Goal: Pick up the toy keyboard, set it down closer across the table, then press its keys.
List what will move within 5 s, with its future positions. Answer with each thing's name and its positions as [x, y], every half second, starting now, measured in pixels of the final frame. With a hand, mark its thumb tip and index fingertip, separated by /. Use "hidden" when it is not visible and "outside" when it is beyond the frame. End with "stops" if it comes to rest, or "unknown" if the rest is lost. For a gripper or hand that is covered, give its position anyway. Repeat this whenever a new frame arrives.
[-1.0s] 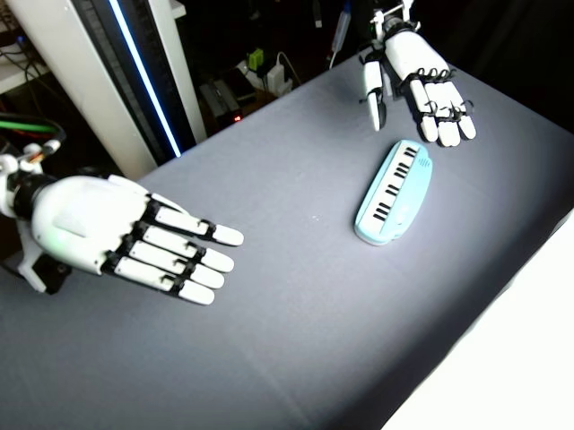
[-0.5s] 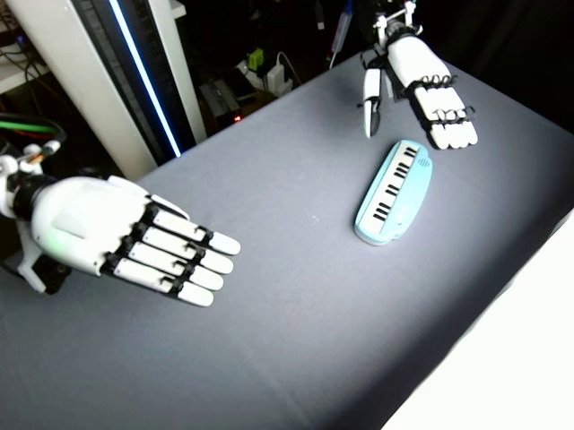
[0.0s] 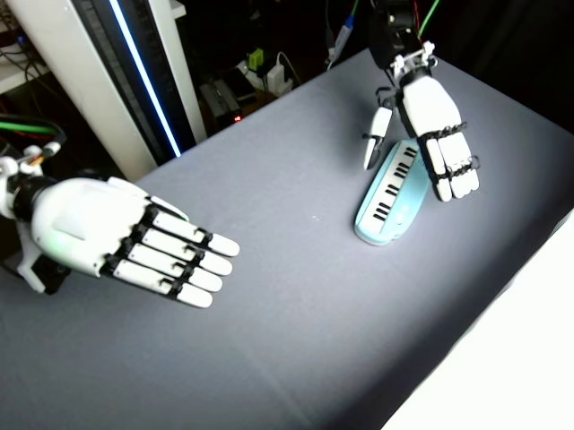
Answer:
light blue toy keyboard: [394, 193] [394, 193] [390, 190] [385, 188] [375, 191] [337, 216] [309, 235] [295, 246] [289, 251] stops
left robot hand: [188, 220]/[239, 251] [187, 223]/[236, 254] [187, 223]/[236, 254] [187, 223]/[237, 254] [187, 222]/[237, 253] [188, 217]/[237, 248] [189, 209]/[237, 240] [189, 197]/[238, 226] [204, 200]/[257, 225] [230, 212]/[288, 233] [235, 218]/[283, 240]
right robot hand: [366, 168]/[446, 200] [363, 179]/[435, 217] [360, 178]/[426, 215] [357, 176]/[418, 213] [348, 178]/[403, 217] [313, 197]/[362, 245] [286, 205]/[333, 263] [269, 197]/[320, 264] [308, 166]/[372, 209] [384, 118]/[468, 116] [383, 115]/[470, 111]

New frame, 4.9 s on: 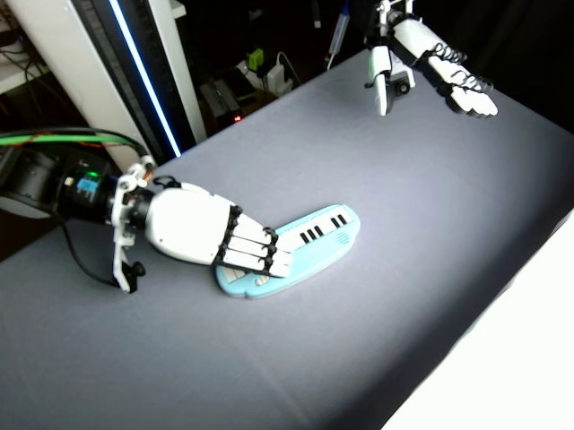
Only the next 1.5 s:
left robot hand: [239, 220]/[282, 243] [222, 208]/[288, 228] [208, 209]/[278, 232] [199, 210]/[272, 235]

